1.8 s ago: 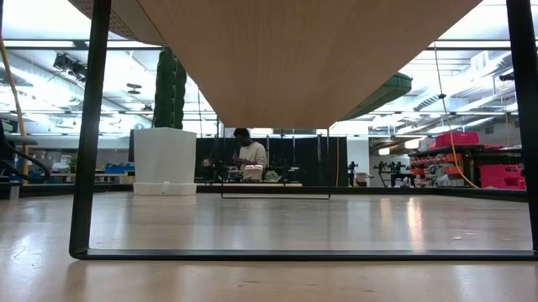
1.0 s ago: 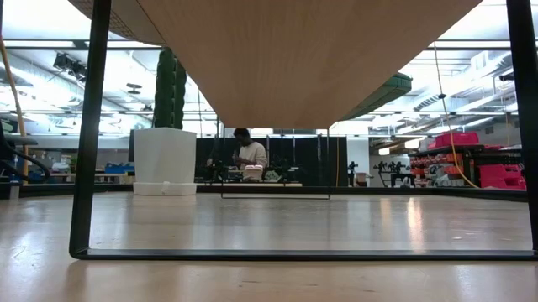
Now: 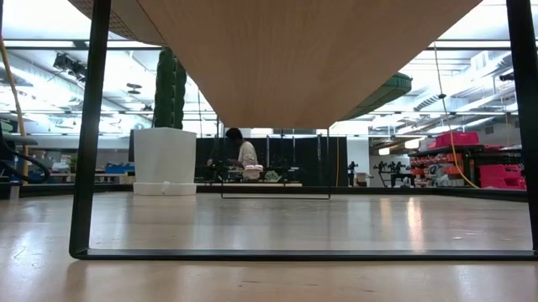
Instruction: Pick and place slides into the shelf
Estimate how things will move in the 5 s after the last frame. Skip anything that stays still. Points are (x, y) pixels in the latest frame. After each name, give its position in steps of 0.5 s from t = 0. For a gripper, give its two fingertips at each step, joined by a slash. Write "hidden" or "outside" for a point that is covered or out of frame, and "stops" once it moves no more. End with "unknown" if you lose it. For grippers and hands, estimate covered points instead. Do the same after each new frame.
robot's left gripper: outside outside outside outside outside outside outside outside (161, 3)/outside (162, 17)/(164, 8) (169, 17)/(172, 2)

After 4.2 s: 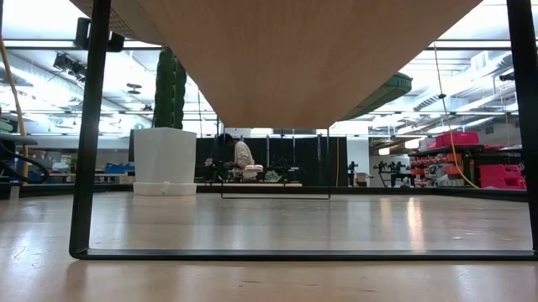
wooden shelf with black metal legs: (293, 91) (295, 90) (297, 89) (298, 89) (297, 89) (297, 89) (297, 89) (297, 89) (297, 89) (300, 88) (304, 87)
beige slide sandal: (156, 13) (162, 13) (168, 12) (172, 13) (173, 14) (173, 16) (172, 18) (172, 18) (173, 18) (179, 16) (187, 13)
robot's left gripper: (162, 11)/(164, 4) (160, 15)/(162, 6) (179, 9)/outside (158, 6)/outside (156, 25)/outside (154, 49)/outside (152, 56)/(178, 8) (149, 54)/(179, 8) (142, 46)/outside (143, 52)/outside (136, 37)/outside

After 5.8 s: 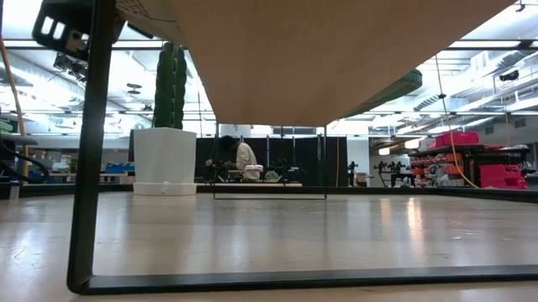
green slide sandal: (366, 81) (366, 81) (366, 81) (366, 81) (366, 81) (366, 81) (365, 80) (364, 80) (363, 78) (369, 67) (364, 75)
robot's left gripper: (115, 11)/outside (114, 5)/outside (121, 10)/outside (121, 11)/outside (122, 12)/outside (129, 16)/outside (131, 17)/outside (132, 18)/outside (133, 19)/outside (133, 18)/outside (156, 21)/outside
robot's right gripper: outside outside (326, 7)/(333, 19) (348, 14)/(358, 22) (398, 34)/(411, 41) (370, 30)/(384, 50) (358, 46)/(373, 68) (354, 57)/(362, 68) (359, 50)/(360, 51) (364, 40)/(364, 40) (361, 53)/(362, 53)

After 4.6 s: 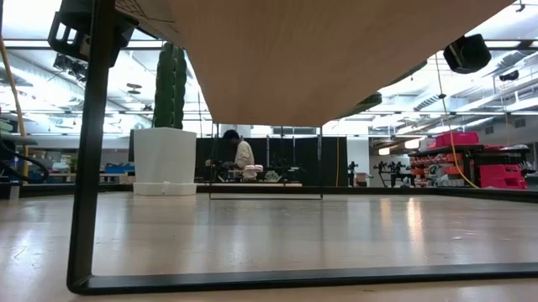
beige slide sandal: (179, 13) (177, 10) (175, 11) (173, 16) (190, 5) (181, 11) (176, 13) (174, 14) (173, 15) (172, 15) (169, 23)
green slide sandal: (370, 65) (363, 77) stops
robot's left gripper: (133, 18)/outside (171, 12)/outside (159, 24)/outside (154, 43)/outside (156, 2)/outside (126, 45)/outside (81, 5)/outside (76, 26)/outside (142, 40)/(158, 12) (189, 33)/(189, 32) (177, 32)/(177, 32)
robot's right gripper: (364, 40)/(364, 40) (359, 53)/(359, 53) (355, 49)/(356, 50) stops

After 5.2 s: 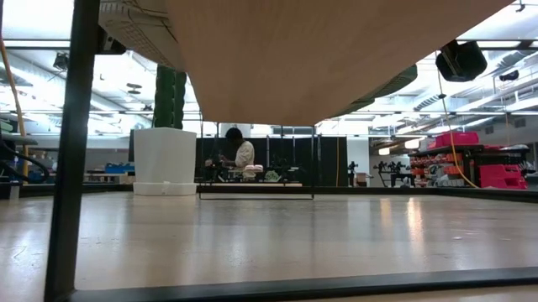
robot's left gripper: (179, 24)/(180, 22) (188, 19)/(189, 17) (188, 21)/(193, 8) (184, 25)/(192, 3) (180, 25)/outside (184, 24)/outside outside outside outside outside outside
robot's right gripper: (355, 47)/(355, 48) (354, 46)/(356, 49) (343, 30)/(352, 45) (345, 33)/(357, 50) (343, 31)/(358, 54) (360, 22)/(375, 45) outside/(431, 20) (467, 3)/(467, 4) (476, 8)/(476, 8) (459, 1)/(459, 1) (442, 3)/(442, 3)

